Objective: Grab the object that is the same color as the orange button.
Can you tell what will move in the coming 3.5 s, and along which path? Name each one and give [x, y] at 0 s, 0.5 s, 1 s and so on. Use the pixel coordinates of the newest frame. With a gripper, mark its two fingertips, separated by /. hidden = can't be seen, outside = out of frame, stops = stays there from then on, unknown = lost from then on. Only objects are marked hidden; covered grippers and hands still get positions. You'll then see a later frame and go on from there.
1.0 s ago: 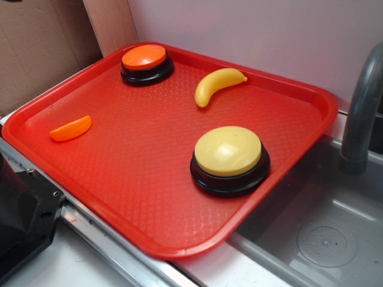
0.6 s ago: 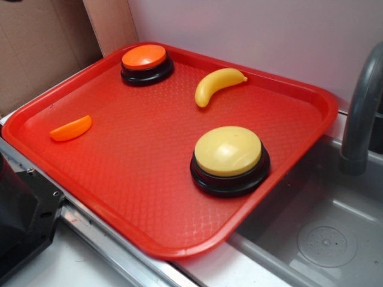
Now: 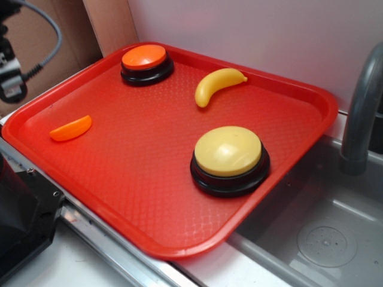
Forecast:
orange toy fruit slice: [71, 129] [71, 129] [71, 129] [71, 129] [71, 129] [68, 131] [66, 133] [64, 135]
robot's right gripper: [3, 66]/[19, 93] [45, 107]/[55, 132] [58, 114]/[69, 137] [57, 127]/[71, 149] [60, 132]/[76, 150] [65, 133]/[79, 146] [67, 133]/[77, 143] [59, 137]/[72, 148]

